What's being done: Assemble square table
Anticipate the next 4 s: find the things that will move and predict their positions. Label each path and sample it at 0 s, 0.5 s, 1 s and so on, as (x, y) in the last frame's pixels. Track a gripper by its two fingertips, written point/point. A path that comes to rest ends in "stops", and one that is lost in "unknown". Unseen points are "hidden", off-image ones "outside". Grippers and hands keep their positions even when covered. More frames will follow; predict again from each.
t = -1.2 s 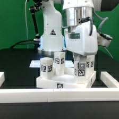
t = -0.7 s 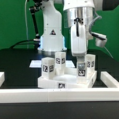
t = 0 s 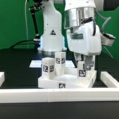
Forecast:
white square tabletop: (68, 79) (68, 79) (68, 79) (68, 79) (68, 79) (71, 79) (71, 78) (73, 78) (75, 78)
white table leg: (82, 73) (82, 73) (82, 73) (82, 73) (82, 73) (83, 73) (78, 73) (70, 73) (69, 73)
white table leg: (48, 68) (48, 68) (48, 68) (48, 68) (48, 68) (51, 68) (49, 66) (51, 65) (53, 65)
white table leg: (60, 63) (60, 63) (60, 63) (60, 63) (60, 63) (64, 63) (67, 63) (76, 63) (79, 63)
white table leg: (89, 65) (89, 65) (89, 65) (89, 65) (89, 65) (93, 65) (94, 66) (97, 68) (98, 69)
gripper: (80, 66)/(87, 69) (78, 67)/(92, 69) (74, 67)/(94, 68) (72, 67)/(94, 67) (78, 67)/(88, 67) (79, 66)/(88, 67) (76, 66)/(82, 68) (69, 66)/(71, 68) (67, 65)/(71, 68)

